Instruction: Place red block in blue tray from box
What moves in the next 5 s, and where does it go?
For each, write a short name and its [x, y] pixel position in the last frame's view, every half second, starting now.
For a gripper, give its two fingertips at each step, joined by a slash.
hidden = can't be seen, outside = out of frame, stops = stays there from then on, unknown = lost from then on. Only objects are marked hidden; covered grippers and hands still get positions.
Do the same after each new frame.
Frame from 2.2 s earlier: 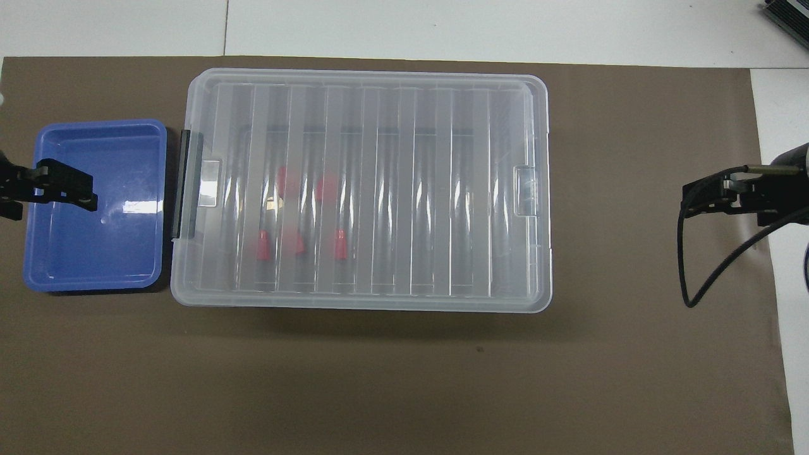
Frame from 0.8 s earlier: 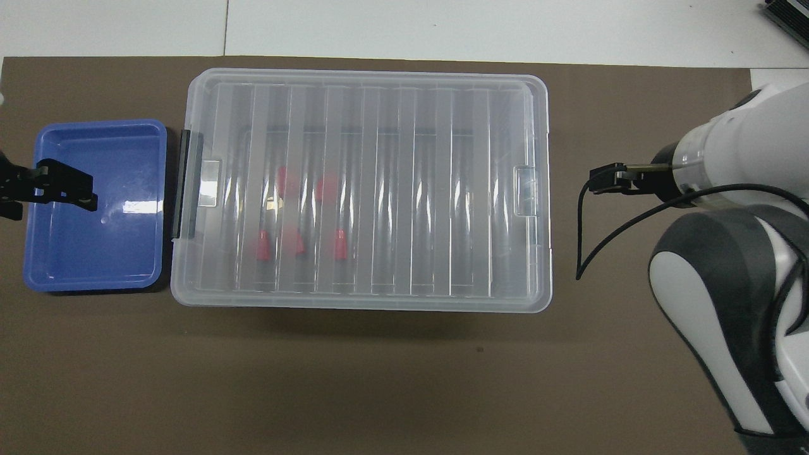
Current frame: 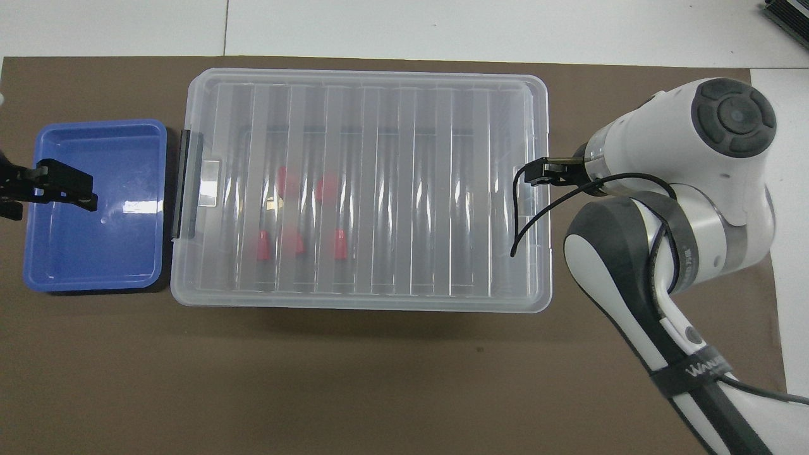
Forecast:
clear plastic box lid: [365, 190] [366, 190] [385, 190] [433, 191] [483, 192] [513, 193] [522, 193] stops
robot's left gripper: [88, 202]/[17, 211] [88, 202]/[17, 211] [88, 202]/[17, 211] [88, 202]/[17, 211] [88, 202]/[17, 211] [88, 202]/[17, 211] [94, 201]/[23, 211] [185, 173]/[121, 197] [269, 188]/[218, 214] [300, 222]/[255, 243] [312, 232]/[271, 252]
robot's right gripper: [590, 183]/[537, 180] [586, 190]/[534, 189] [602, 185]/[551, 191] [647, 178]/[598, 193] [691, 172]/[648, 198] [719, 168]/[680, 201] [728, 168]/[690, 203] [732, 164]/[694, 200] [769, 178]/[714, 202] [748, 184]/[681, 185] [774, 195]/[702, 188]

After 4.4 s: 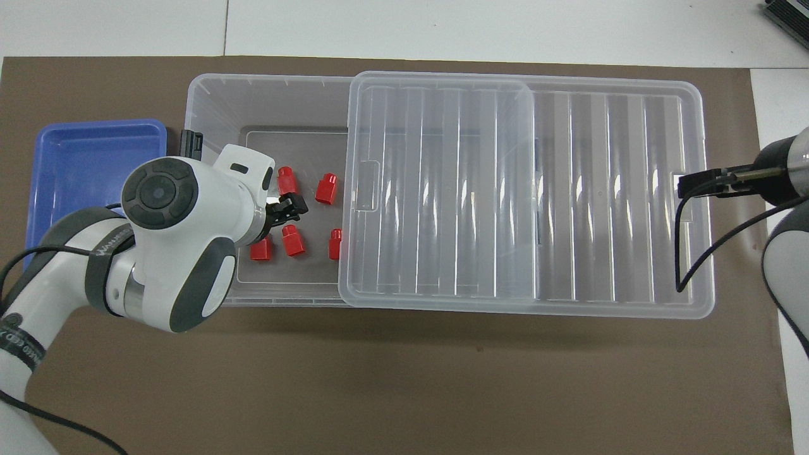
red block: [292, 240] [292, 240] [292, 240] [294, 240] [295, 240] [298, 239] [283, 234] [252, 223] [146, 210] [46, 203] [69, 205]
robot's left gripper: [293, 213]/[248, 235] [312, 232]/[270, 252] [318, 231]/[278, 250] [318, 231]/[279, 249] [316, 233]/[283, 248] [306, 237]/[291, 243] [298, 234]/[281, 240] [263, 220]/[243, 226] [158, 210]/[134, 212] [56, 206]/[34, 205] [76, 209]/[56, 209]
robot's right gripper: [749, 186]/[684, 190] [773, 191]/[700, 185] [770, 202]/[699, 196] [767, 206]/[695, 200] [766, 207]/[695, 201] [767, 207]/[696, 201] [762, 204]/[695, 198] [737, 188]/[726, 186] [741, 180]/[740, 180] [725, 176]/[725, 176] [711, 174]/[711, 173]

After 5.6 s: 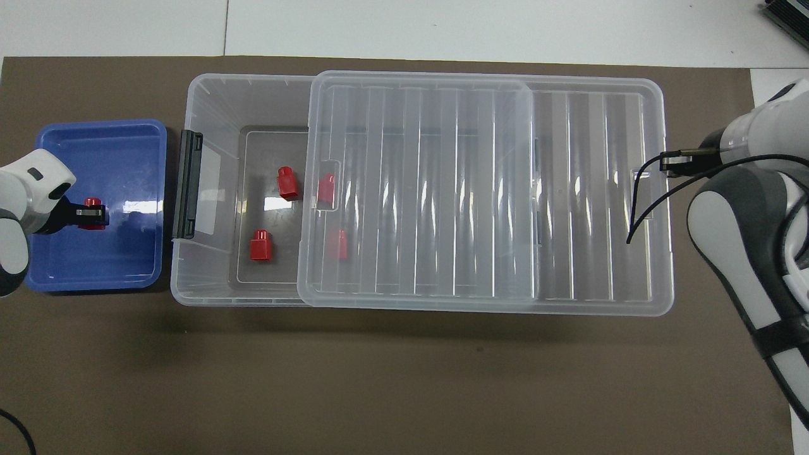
clear plastic box lid: [487, 192] [439, 191] [398, 190] [381, 190] [373, 190] [370, 190] stops
red block: [92, 214] [108, 218] stops
robot's left gripper: [103, 218]/[84, 219] [117, 222]/[100, 222] [121, 221]/[102, 222] [128, 223]/[82, 225] [80, 216]/[24, 217] [78, 215]/[12, 210] [116, 230]/[50, 218] [119, 240]/[50, 224] [123, 240]/[54, 224] [134, 242]/[66, 224] [127, 241]/[59, 224]
robot's right gripper: [672, 171]/[671, 171] [628, 172]/[628, 173] [586, 179]/[585, 179] [572, 181]/[571, 181] [562, 183]/[562, 183] [561, 183]/[561, 183] [557, 185]/[556, 185] [558, 183]/[557, 183] [617, 195]/[609, 195] [711, 195]/[655, 189] [775, 204]/[705, 194]

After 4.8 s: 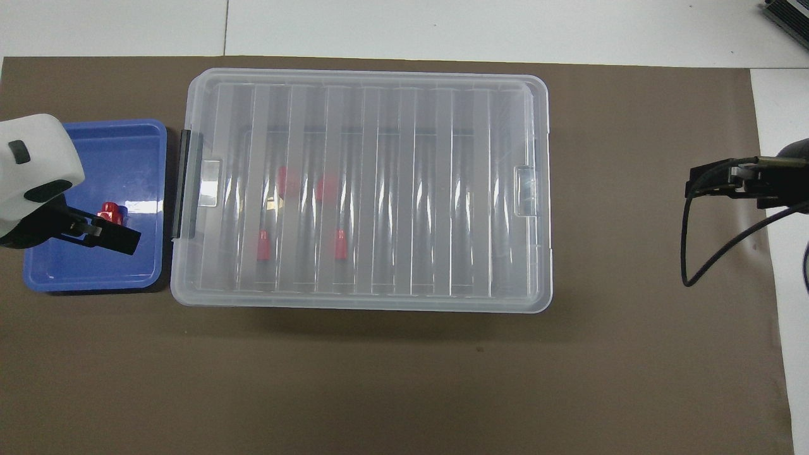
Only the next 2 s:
robot's right gripper: [760, 200]/[692, 190] [780, 209]/[709, 198] [780, 212]/[707, 203] [772, 214]/[700, 206] [771, 215]/[699, 206]

